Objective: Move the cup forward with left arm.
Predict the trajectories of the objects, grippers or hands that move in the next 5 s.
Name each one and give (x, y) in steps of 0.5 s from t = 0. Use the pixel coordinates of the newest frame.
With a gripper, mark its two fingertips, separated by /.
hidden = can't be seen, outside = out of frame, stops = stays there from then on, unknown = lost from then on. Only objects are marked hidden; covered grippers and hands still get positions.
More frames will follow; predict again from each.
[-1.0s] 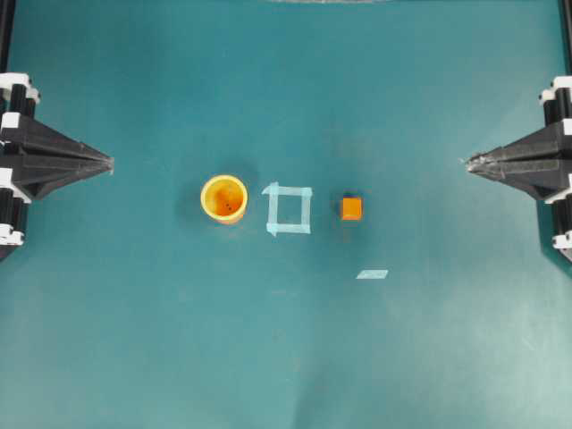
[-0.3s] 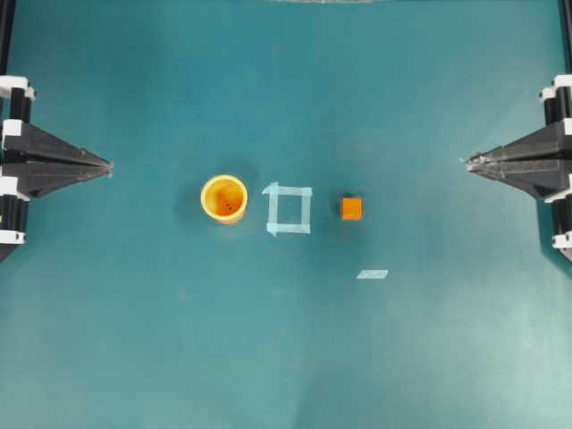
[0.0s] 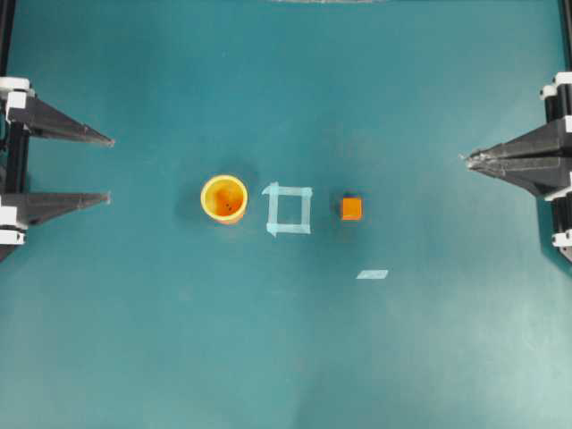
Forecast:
orange plastic cup: (224, 199) (224, 199) (224, 199) (224, 199) (224, 199) (225, 199) (232, 197) (232, 193) (223, 212) (214, 230) (207, 275)
robot's left gripper: (114, 134)/(109, 202) (144, 138)/(141, 205) (180, 154)/(178, 216) (195, 162)/(195, 220) (204, 173)/(203, 229) (222, 177)/(222, 232) (238, 168)/(239, 223) (237, 172)/(238, 217) (224, 174)/(223, 221) (220, 198)/(216, 247) (219, 252)/(207, 301)
robot's right gripper: (483, 171)/(482, 147) (483, 170)/(481, 146) (481, 171)/(479, 148) (482, 171)/(481, 147) (486, 168)/(484, 144) (489, 166)/(487, 142) (490, 165)/(489, 140) stops

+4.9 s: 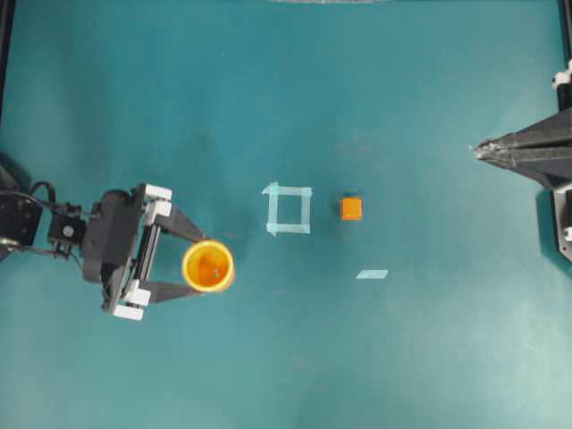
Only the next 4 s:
orange plastic cup: (208, 266) (201, 315) (189, 367) (181, 395) (179, 400) stops
robot's left gripper: (220, 243)/(209, 292) (215, 292)/(198, 341) (208, 344)/(185, 393) (198, 377)/(170, 426) stops

